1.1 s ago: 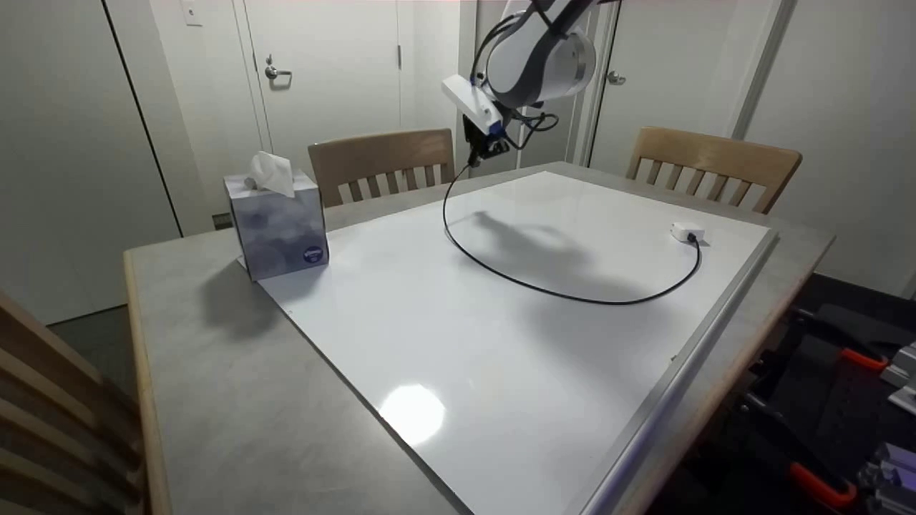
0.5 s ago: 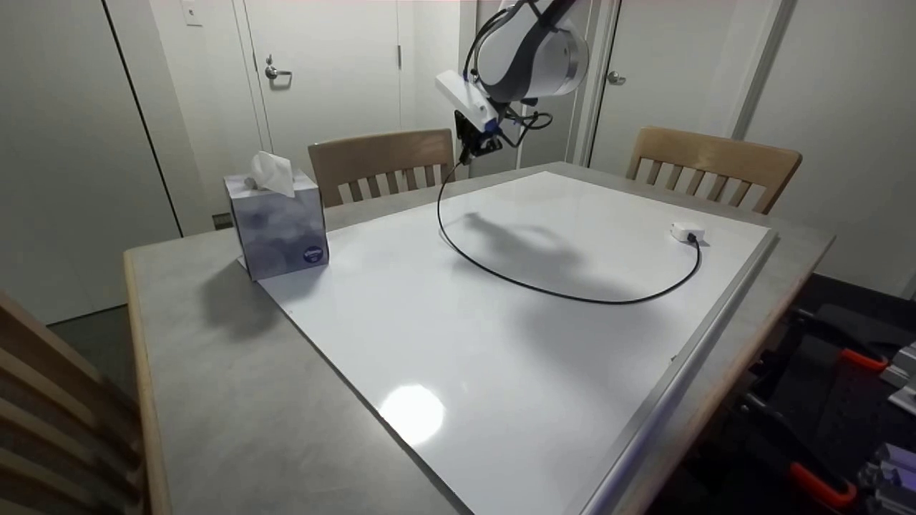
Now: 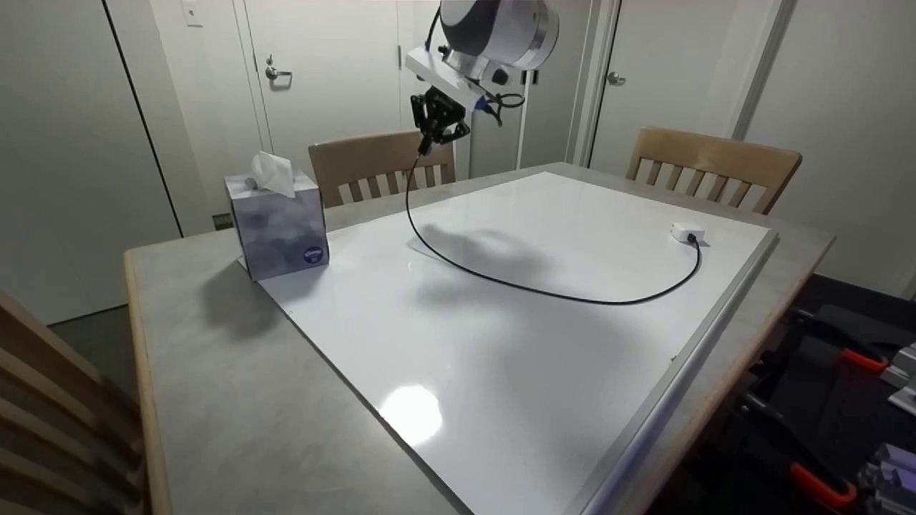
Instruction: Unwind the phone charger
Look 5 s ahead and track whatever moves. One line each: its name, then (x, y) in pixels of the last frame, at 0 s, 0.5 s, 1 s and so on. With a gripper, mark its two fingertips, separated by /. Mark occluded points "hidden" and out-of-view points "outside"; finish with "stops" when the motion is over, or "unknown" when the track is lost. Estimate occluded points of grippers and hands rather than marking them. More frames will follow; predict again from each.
black charger cable: (524, 289) (516, 292) (510, 302) (509, 318) (508, 329) (508, 348) (504, 348) (495, 348) (492, 352) stops
gripper: (424, 154)/(422, 152) (420, 156)/(417, 154) (398, 168)/(395, 166) (398, 185)/(395, 184) (397, 188)/(393, 187) (399, 185)/(396, 184) (385, 179)/(382, 178) (366, 182)/(363, 181) (366, 175)/(363, 173) (357, 177)/(356, 175) (355, 187)/(354, 186)

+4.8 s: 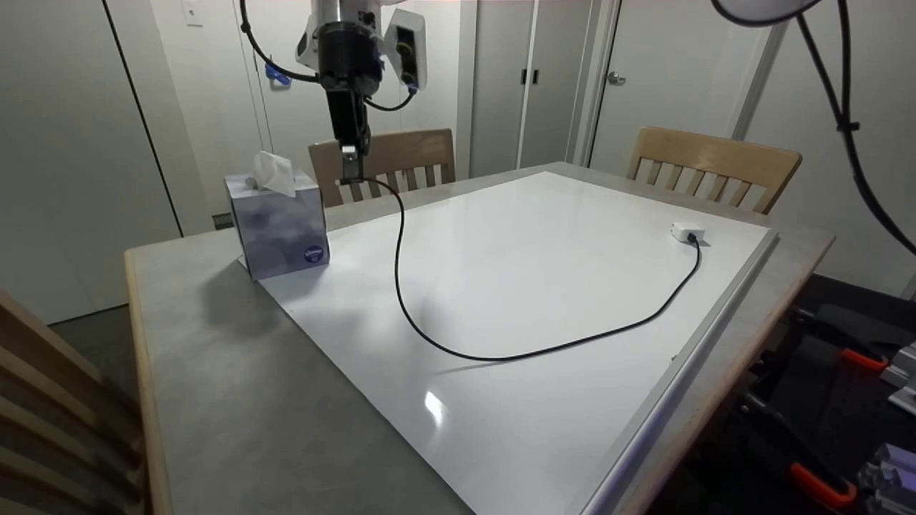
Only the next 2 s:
black charger cable: (487, 359) (499, 359) (511, 359) (520, 359) (520, 359)
gripper: (355, 185)/(354, 184) (357, 182)/(357, 181) (364, 179)/(366, 173) (365, 159)/(363, 145) (380, 92)/(354, 67)

